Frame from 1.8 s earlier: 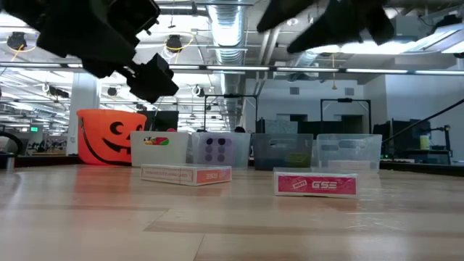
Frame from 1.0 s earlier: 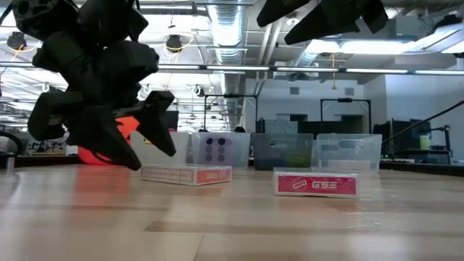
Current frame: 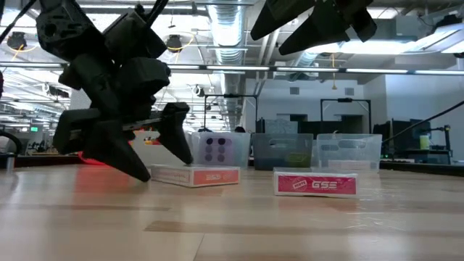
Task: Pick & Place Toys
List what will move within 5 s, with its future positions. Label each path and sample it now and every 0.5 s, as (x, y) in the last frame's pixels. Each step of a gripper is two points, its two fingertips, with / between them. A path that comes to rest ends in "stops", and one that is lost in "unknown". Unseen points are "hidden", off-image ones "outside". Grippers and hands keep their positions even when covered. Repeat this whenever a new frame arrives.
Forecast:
orange playing card box: (195, 175) (204, 176) (211, 176) (218, 176) (221, 178) stops
robot's left gripper: (185, 169)/(143, 187) (207, 160)/(171, 182) (208, 161)/(181, 179) (194, 176)/(167, 183) (163, 185)/(100, 190) (170, 183)/(118, 195) (192, 174)/(161, 185) (198, 166)/(163, 168) (196, 161)/(167, 163) (188, 154)/(153, 152) (197, 177)/(166, 178)
robot's right gripper: (255, 38)/(279, 52) (255, 39)/(279, 54) (252, 42)/(277, 56) (250, 41)/(275, 56) (250, 41)/(275, 55) (250, 41)/(275, 56) (250, 41)/(275, 55) (250, 41)/(275, 55) (245, 42)/(271, 57) (238, 45)/(264, 60) (233, 49)/(259, 64)

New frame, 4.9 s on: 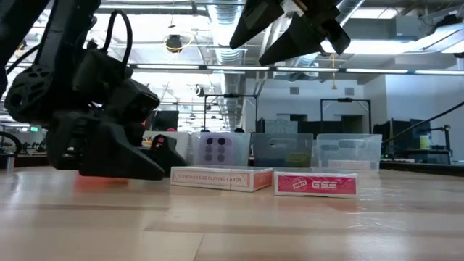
orange playing card box: (223, 178) (224, 178) (227, 178) (247, 155) (252, 98) (197, 42) (160, 0) (154, 0) (154, 0) (154, 0) (162, 2)
robot's left gripper: (192, 178)/(160, 179) (210, 177)/(181, 178) (218, 182)/(193, 185) (226, 171)/(213, 174) (255, 119)/(258, 115) (198, 59)/(185, 40) (163, 15)/outside (157, 12)/outside (155, 12)/outside (156, 12)/outside (159, 17)/outside
robot's right gripper: (234, 48)/(260, 63) (233, 50)/(259, 65) (234, 51)/(260, 65) (237, 41)/(262, 51) outside outside/(302, 5) outside (219, 11)/(240, 35) (204, 12)/(226, 42) outside/(224, 43) outside/(213, 20)

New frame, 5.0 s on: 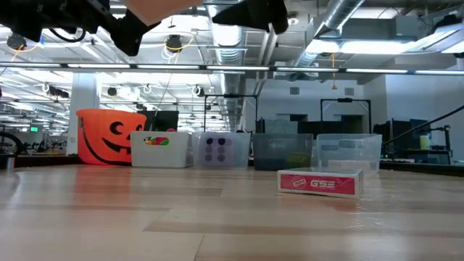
orange playing card box: (161, 1) (169, 10) (175, 15) (175, 12) (175, 9) (176, 10) (177, 13) (241, 36) (296, 88) (339, 97) (352, 114)
robot's left gripper: (159, 16)/outside (164, 27)/outside (172, 32)/(149, 2) (172, 28)/outside (172, 27)/outside (172, 27)/outside (174, 26)/outside (145, 15)/outside (146, 28)/(133, 6) stops
robot's right gripper: outside/(214, 24) outside/(211, 18) outside/(210, 19) outside/(210, 18) outside/(210, 19) outside/(208, 15) outside/(209, 19) (229, 26)/(256, 38) (264, 76)/(290, 79) (327, 90)/(354, 87) (337, 108)/(365, 104)

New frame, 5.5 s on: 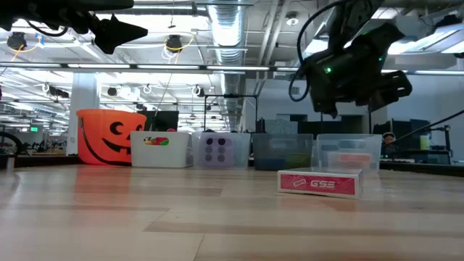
pink playing card box: (320, 182) (320, 182) (320, 182) (320, 182) (320, 182) (320, 182) (320, 182) (287, 179) (229, 176) (195, 175) (201, 175)
robot's left gripper: (147, 32)/(134, 6) (147, 34)/(132, 3) (181, 73)/(170, 42) (231, 71)/(230, 67) (285, 57)/(285, 57) (306, 122)/(306, 122) (295, 164)/(295, 164) (258, 195)/(258, 195) (185, 169)/(185, 169) (146, 178)/(146, 178) (150, 177)/(150, 177)
robot's right gripper: (335, 116)/(368, 110) (281, 113)/(309, 115) (292, 60)/(307, 92) outside/(299, 30) outside/(302, 20) outside/(300, 20) outside/(296, 25) outside/(295, 26) outside/(297, 25) stops

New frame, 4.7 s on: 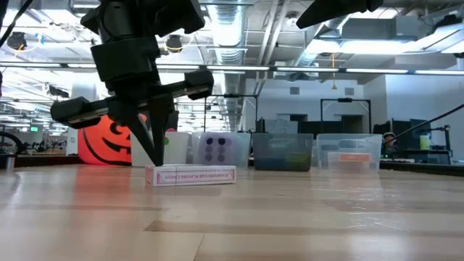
pink playing card box: (191, 175) (208, 175) (218, 175) (218, 175) (218, 175) (218, 175) (218, 175) (208, 175) (169, 176) (164, 176) (146, 178)
robot's left gripper: (146, 178)/(146, 178) (169, 172)/(169, 172) (202, 50)/(202, 50) outside outside outside outside outside outside outside outside
robot's right gripper: outside/(297, 26) outside/(298, 27) (277, 0)/(299, 31) (305, 87)/(325, 96) (311, 124)/(309, 134) (295, 147)/(289, 149) (302, 166)/(289, 164) (284, 167)/(262, 171) (213, 203)/(208, 196) (211, 196)/(203, 190) (295, 167)/(227, 208)

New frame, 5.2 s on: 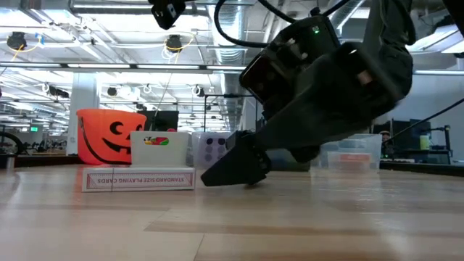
pink playing card box: (138, 179) (138, 179) (138, 179) (138, 179) (138, 179) (137, 179) (136, 179) (136, 179) (136, 179) (160, 140) (182, 104)
robot's left gripper: outside outside outside outside outside outside outside outside outside outside (115, 7)/outside
robot's right gripper: (269, 180)/(219, 210) (235, 206)/(213, 210) (217, 212)/(210, 199) (191, 188)/(191, 181) (187, 183)/(187, 176) (190, 182)/(183, 175) (167, 156)/(166, 156) (176, 190)/(173, 182) (175, 189)/(173, 183) (189, 167)/(190, 170) (192, 103)/(207, 115)

